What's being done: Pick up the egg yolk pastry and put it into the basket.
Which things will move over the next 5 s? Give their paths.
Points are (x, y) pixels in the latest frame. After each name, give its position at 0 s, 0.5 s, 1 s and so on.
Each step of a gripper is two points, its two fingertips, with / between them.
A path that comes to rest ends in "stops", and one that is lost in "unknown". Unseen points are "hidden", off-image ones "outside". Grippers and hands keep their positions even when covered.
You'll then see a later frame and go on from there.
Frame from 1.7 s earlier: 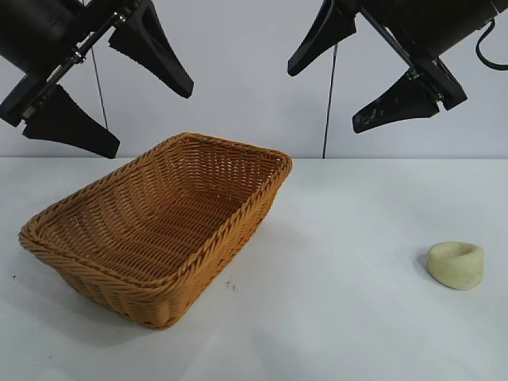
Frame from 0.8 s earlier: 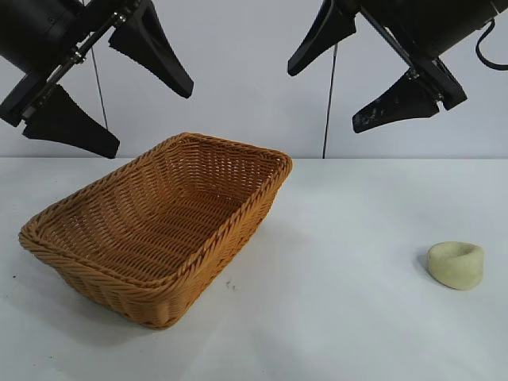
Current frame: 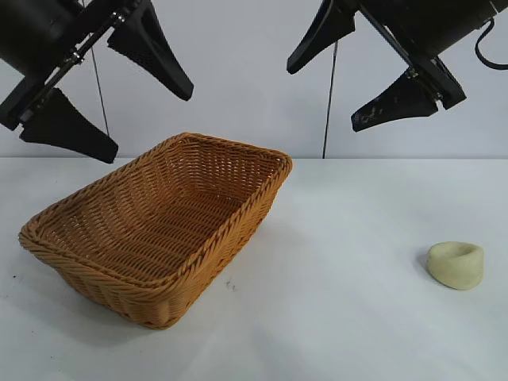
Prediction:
brown wicker basket: (157, 228) (157, 228) (157, 228) (157, 228) (157, 228) (157, 228) (170, 227) (192, 224) (202, 216) (210, 210) (234, 227)
left gripper: (189, 96)/(113, 157) (137, 57)/(42, 131) (119, 76)/(20, 156) (128, 140)/(36, 221) (138, 204)/(52, 287) (128, 231)/(50, 309) (117, 240)/(59, 301) (111, 245)/(83, 281) (100, 236)/(83, 248) (101, 217)/(72, 211) (131, 222)/(98, 209)

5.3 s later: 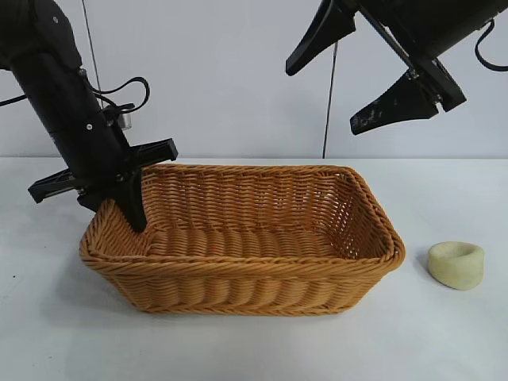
left gripper: (141, 230)/(108, 217) (143, 236)/(112, 224) (175, 221)/(93, 235) (176, 156)/(100, 172) (152, 116)/(78, 130) (88, 114)/(10, 116) (40, 108)/(0, 110) outside outside outside outside
right gripper: (289, 71)/(353, 129) (289, 72)/(353, 129) (289, 72)/(353, 129) (288, 73)/(353, 130) (288, 73)/(353, 130) (288, 73)/(353, 130) (288, 73)/(353, 131) (288, 75)/(353, 132) (289, 75)/(355, 131) (314, 80)/(382, 122) (424, 111)/(491, 119)

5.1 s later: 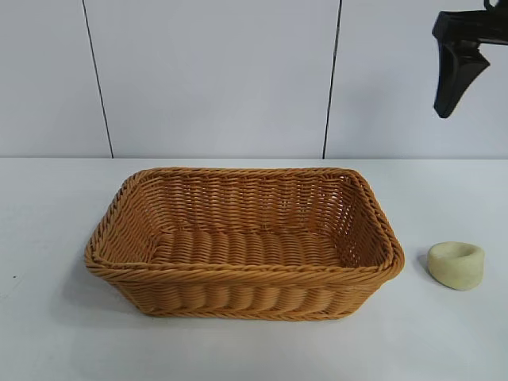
pale yellow egg yolk pastry: (456, 265) (456, 265) (458, 262) (460, 259) (470, 213) (481, 151) (431, 124) (353, 147) (271, 183) (247, 218) (245, 239)
right gripper: (442, 116)/(506, 119) (446, 187)/(506, 190) (447, 221)/(495, 217) (448, 256)/(482, 245) (458, 217)/(489, 205) (471, 155)/(502, 144) (417, 127)/(451, 117) (340, 150)/(371, 139) (260, 187)/(288, 175) (229, 217)/(272, 208) (225, 197)/(298, 191)

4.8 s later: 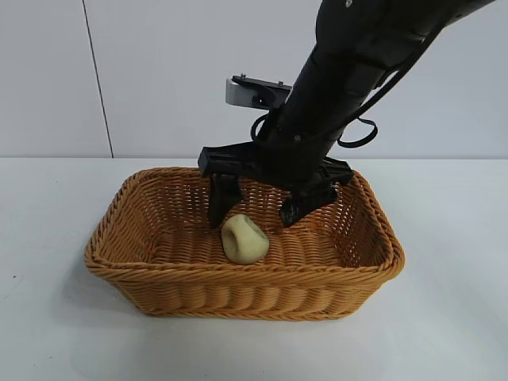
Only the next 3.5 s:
right gripper: (214, 226)/(286, 222) (252, 136)/(327, 127) (331, 104)/(407, 97) (437, 95)/(506, 92) (460, 120)/(506, 120) outside outside outside

